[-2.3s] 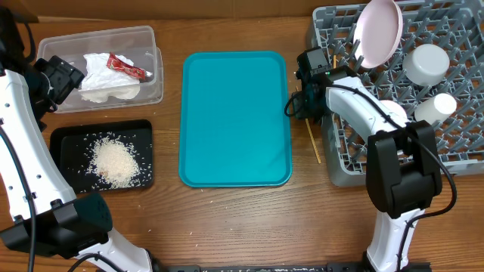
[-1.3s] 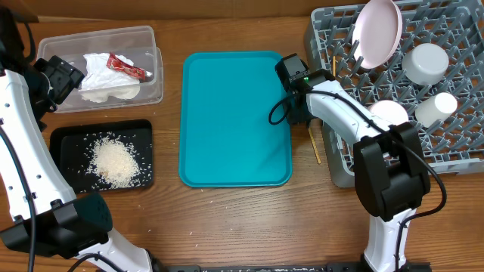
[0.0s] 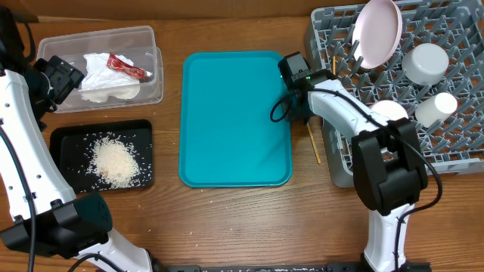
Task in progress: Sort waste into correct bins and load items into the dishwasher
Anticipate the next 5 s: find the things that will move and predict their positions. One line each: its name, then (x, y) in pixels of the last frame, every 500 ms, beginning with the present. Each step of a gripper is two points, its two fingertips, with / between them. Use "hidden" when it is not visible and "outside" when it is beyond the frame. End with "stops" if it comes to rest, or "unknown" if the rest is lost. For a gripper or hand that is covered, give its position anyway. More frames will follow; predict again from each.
wooden chopstick: (308, 121) (308, 121) (307, 122) (305, 123) (308, 101) (335, 75) (348, 63) (340, 72) (334, 80) stops
robot's right gripper: (294, 113)/(305, 110) (296, 114)/(306, 111) (295, 113)/(304, 110) (301, 113)/(302, 113) (307, 88)/(307, 88) (360, 36)/(360, 36) (334, 50)/(353, 48) (333, 53)/(361, 57) (359, 72)/(393, 81) (387, 122)/(430, 138) (380, 181)/(423, 201)

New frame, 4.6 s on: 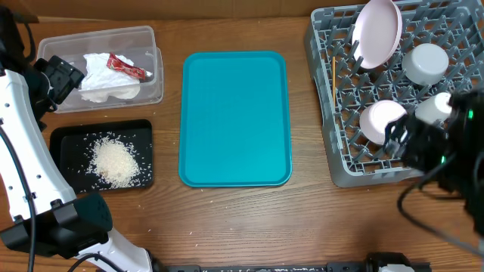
robot's left gripper: (48, 124)/(76, 87) (48, 124)/(76, 87) (48, 124)/(76, 87) (48, 124)/(76, 87) (48, 124)/(76, 87) (48, 124)/(76, 87) (48, 124)/(76, 87) (48, 124)/(76, 87) (62, 114)/(100, 88) (98, 130)/(138, 118) (133, 161)/(170, 160)
robot's right gripper: (387, 135)/(432, 152) (379, 181)/(422, 201) (378, 154)/(421, 167) (354, 152)/(391, 150) (347, 156)/(384, 148) (356, 155)/(393, 154) stops

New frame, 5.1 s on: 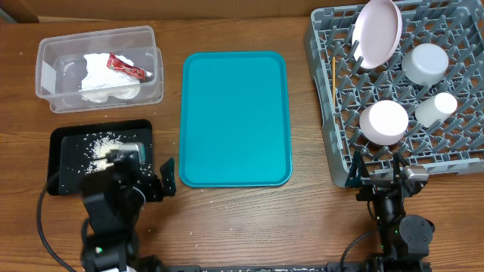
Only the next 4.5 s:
robot's left gripper: (135, 161)/(172, 161) (144, 158)/(181, 163) (137, 167)/(175, 167) (127, 161)/(169, 160) stops

